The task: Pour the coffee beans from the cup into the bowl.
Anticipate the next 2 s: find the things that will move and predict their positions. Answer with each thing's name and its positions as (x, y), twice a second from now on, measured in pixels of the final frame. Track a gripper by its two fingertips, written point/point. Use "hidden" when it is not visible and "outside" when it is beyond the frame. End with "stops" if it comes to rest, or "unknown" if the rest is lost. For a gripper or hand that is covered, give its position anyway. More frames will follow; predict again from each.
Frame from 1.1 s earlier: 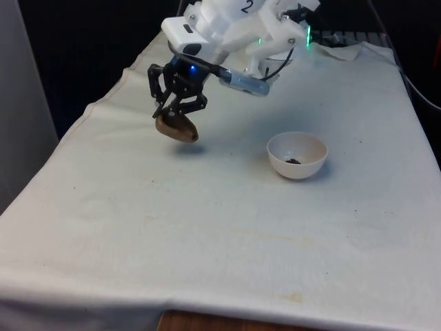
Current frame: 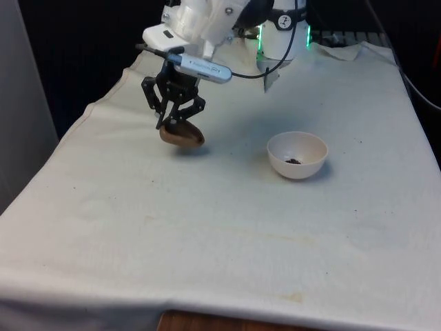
small wooden cup: (182, 133) (185, 134) (187, 137) (185, 146) (185, 146)
black robot gripper: (158, 128)/(167, 128) (161, 131)/(171, 132) (162, 134)/(174, 135) (154, 131)/(182, 134) (145, 121)/(190, 129)

